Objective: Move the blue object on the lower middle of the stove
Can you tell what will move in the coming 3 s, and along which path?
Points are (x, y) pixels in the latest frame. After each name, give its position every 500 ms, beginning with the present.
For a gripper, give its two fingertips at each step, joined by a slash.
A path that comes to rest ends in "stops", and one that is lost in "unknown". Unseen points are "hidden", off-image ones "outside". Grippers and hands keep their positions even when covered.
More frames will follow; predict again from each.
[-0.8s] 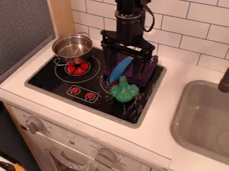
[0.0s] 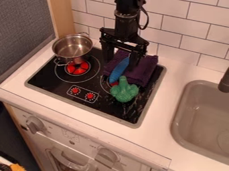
blue-handled fork: (124, 66) (124, 66) (123, 65) (109, 60) (89, 70) (74, 85) (76, 92)
black robot gripper: (108, 61)/(132, 69) (110, 67)/(133, 75) (114, 68)/(129, 72) (100, 63)/(112, 67) (79, 75)/(91, 79) (65, 90)/(77, 94) (69, 94)/(80, 97)

